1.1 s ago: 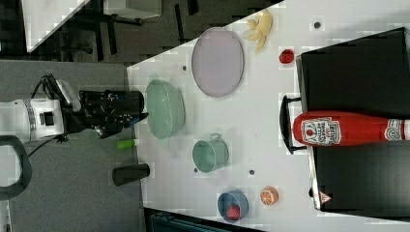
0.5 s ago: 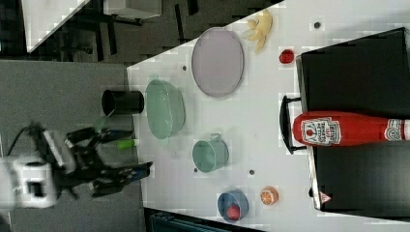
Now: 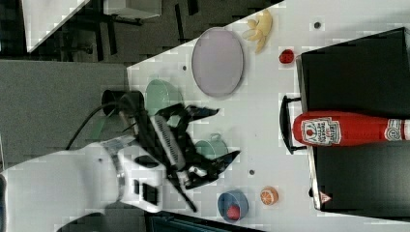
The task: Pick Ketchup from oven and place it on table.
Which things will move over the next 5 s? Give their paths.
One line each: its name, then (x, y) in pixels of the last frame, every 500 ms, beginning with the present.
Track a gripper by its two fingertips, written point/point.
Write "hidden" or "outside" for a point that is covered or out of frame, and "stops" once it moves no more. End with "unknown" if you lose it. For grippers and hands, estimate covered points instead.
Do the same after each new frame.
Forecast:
red ketchup bottle: (349, 129) (350, 129) (351, 129) (346, 128) (278, 106) (179, 75) (193, 108) (227, 118) (266, 121) stops
black robot gripper: (219, 110)/(240, 151) (258, 114)/(275, 154) (297, 119)/(310, 157) (309, 122)/(321, 156) (251, 105)/(266, 133) (169, 81)/(187, 100) (186, 112)/(201, 127) (215, 118)/(228, 136) (248, 117)/(259, 138) (206, 116)/(218, 141) (163, 116)/(176, 144)

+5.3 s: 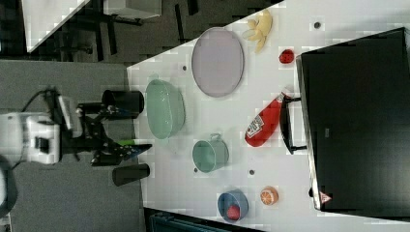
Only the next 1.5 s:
black robot gripper: (140, 115)/(152, 145) (140, 116)/(152, 145) (144, 115)/(156, 144) (156, 113)/(167, 143)

